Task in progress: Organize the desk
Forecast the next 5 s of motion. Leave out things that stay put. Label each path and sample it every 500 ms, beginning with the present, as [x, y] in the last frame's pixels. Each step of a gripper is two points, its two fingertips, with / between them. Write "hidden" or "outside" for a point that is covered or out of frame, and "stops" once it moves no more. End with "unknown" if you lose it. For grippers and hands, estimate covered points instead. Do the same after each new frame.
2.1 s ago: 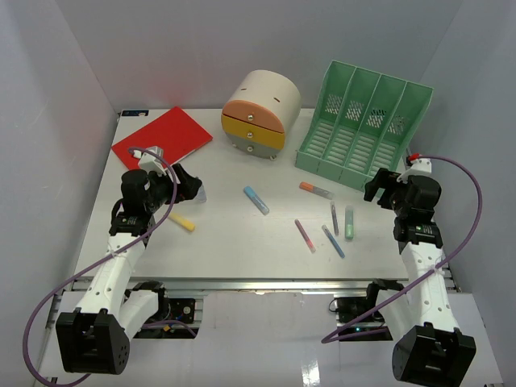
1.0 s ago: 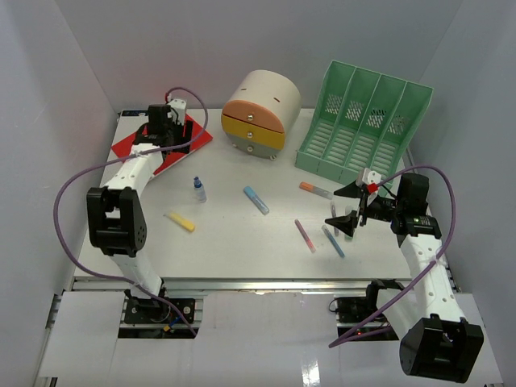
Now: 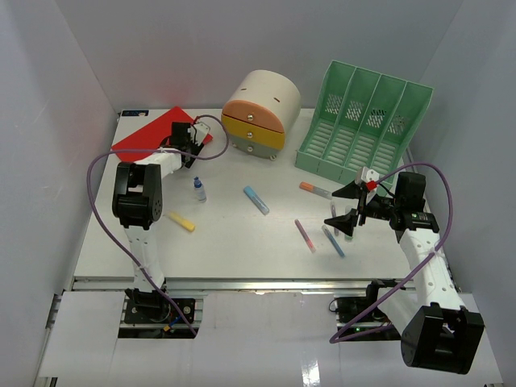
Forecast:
red folder: [162, 141] [161, 141] [152, 144] [150, 147] [151, 152] stops
robot's left gripper: [174, 152]/[185, 160] [173, 156]/[179, 159] [168, 157]/[173, 159] [169, 153]/[171, 154] [170, 158]/[172, 158] [140, 178]/[164, 174] [125, 204]/[132, 188] [140, 200]/[141, 190] [134, 194]/[136, 185] [135, 193]/[137, 185] [139, 190]/[140, 184]
robot's right gripper: [324, 219]/[331, 194] [324, 220]/[331, 194] [323, 221]/[330, 196] [322, 220]/[330, 195] [266, 188]/[274, 169] [264, 207]/[262, 185] [275, 222]/[271, 199] [283, 217]/[277, 193] stops

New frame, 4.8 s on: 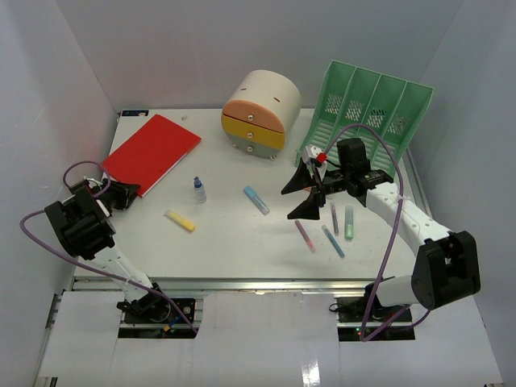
red folder: [150, 155] [151, 154] [152, 148] [154, 146] [157, 145] [161, 146] [164, 144] [161, 146] [161, 151] [163, 152] [152, 121]
robot's left gripper: [137, 192]/[138, 185] [141, 186]/[141, 185] [140, 173]/[140, 173] [138, 167]/[138, 167] [135, 162]/[135, 162] [140, 156]/[140, 156] [144, 159]/[144, 159] [146, 160]/[145, 160] [146, 163]/[140, 155] [103, 137]/[104, 124] [118, 156]/[121, 143]
robot's right gripper: [286, 215]/[281, 192] [286, 215]/[281, 193] [275, 214]/[273, 194] [211, 174]/[213, 154] [185, 173]/[179, 147] [174, 168]/[170, 142] [178, 158]/[174, 135] [176, 151]/[174, 140] [177, 152]/[176, 148] [177, 151]/[177, 148] [178, 128]/[178, 124]

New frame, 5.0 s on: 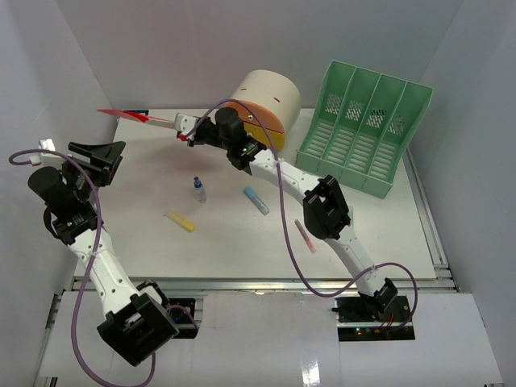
red folder: [152, 121] [159, 52] [295, 35] [305, 59] [314, 84] [331, 100] [342, 99] [346, 97] [340, 101] [336, 114] [330, 118]
robot's left gripper: [119, 156]/[123, 142] [153, 144]/[159, 134] [252, 137]/[266, 138] [279, 115]/[304, 117] [287, 100]/[311, 93] [299, 98]/[321, 89] [315, 98]/[319, 96] [318, 97]/[322, 96] [318, 99]/[320, 99] [319, 104]/[321, 105] [315, 108]/[317, 109]
robot's right gripper: [178, 124]/[179, 120] [200, 60]/[203, 55] [306, 47]/[310, 43] [326, 102]/[330, 99] [337, 110]/[341, 107] [339, 112]/[342, 109] [344, 116]/[347, 114] [345, 115]/[348, 113] [327, 128]/[348, 110] [317, 168]/[330, 137] [328, 203]/[342, 172]

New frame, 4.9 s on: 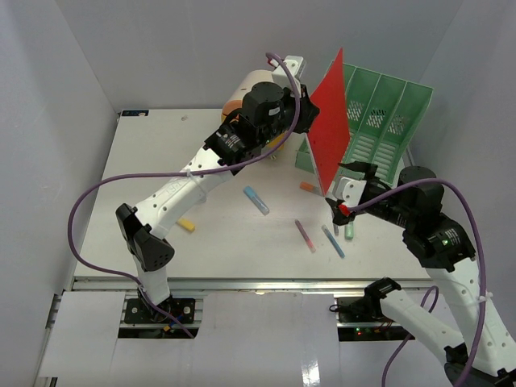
red folder: [328, 122] [336, 108] [337, 110] [339, 112] [346, 115] [351, 111] [353, 108] [350, 104] [351, 105] [353, 108] [353, 110]
robot's left gripper: [315, 108]/[317, 108] [321, 90]/[323, 91] [329, 91]/[332, 92] [334, 88]/[336, 89] [343, 89]/[345, 89] [348, 82]/[350, 83] [351, 80]/[353, 81] [347, 75]/[349, 76] [353, 78]/[355, 79] [358, 81]/[360, 83] [357, 81]/[359, 82]
robot's right gripper: [325, 197]/[337, 164] [336, 201]/[356, 171] [369, 175]/[377, 172] [380, 186]/[388, 185] [379, 189]/[387, 188] [378, 188]/[386, 186] [377, 189]/[385, 187] [377, 188]/[384, 187] [376, 188]/[384, 187] [375, 190]/[382, 188] [372, 190]/[380, 188]

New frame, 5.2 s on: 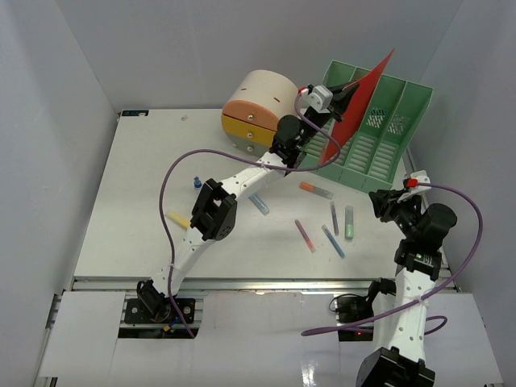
red folder: [352, 111] [352, 112] [355, 112] [354, 112] [350, 115] [347, 120] [346, 121] [346, 123] [346, 124] [346, 122] [353, 112]
robot's left gripper: [356, 82]/[358, 83] [353, 87]/[358, 91] [353, 106]/[358, 111] [353, 106]/[357, 110] [346, 106]/[350, 110] [336, 113]/[339, 117] [335, 115]/[338, 118] [334, 117]/[338, 120] [334, 119]/[337, 123] [336, 121]/[339, 125] [345, 114]/[349, 118]
robot's right gripper: [370, 192]/[378, 190] [370, 191]/[378, 189] [370, 191]/[378, 189] [371, 191]/[378, 189] [362, 190]/[375, 185] [388, 102]/[407, 103] [360, 73]/[373, 86] [364, 72]/[381, 88] [365, 83]/[378, 97] [366, 84]/[370, 90] [375, 79]/[378, 82]

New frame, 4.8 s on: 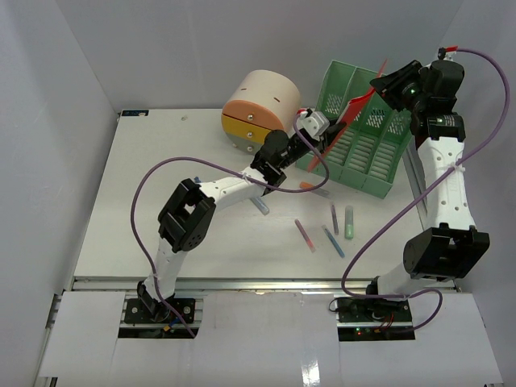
red folder: [347, 116] [360, 105] [356, 108] [351, 117] stops
robot's left gripper: [341, 117]/[344, 121] [353, 106]/[357, 110] [351, 104]/[354, 107] [342, 115]/[347, 119] [332, 98]/[354, 115] [265, 113]/[287, 125] [224, 148]/[236, 143] [238, 128]/[245, 123] [248, 118]/[255, 114] [250, 115]/[256, 111] [253, 119]/[258, 116]
robot's right gripper: [371, 82]/[374, 86] [383, 68]/[385, 72] [377, 70]/[380, 73] [362, 75]/[376, 88] [364, 78]/[389, 75] [330, 182]/[344, 161] [326, 215]/[338, 193] [331, 214]/[344, 192] stops

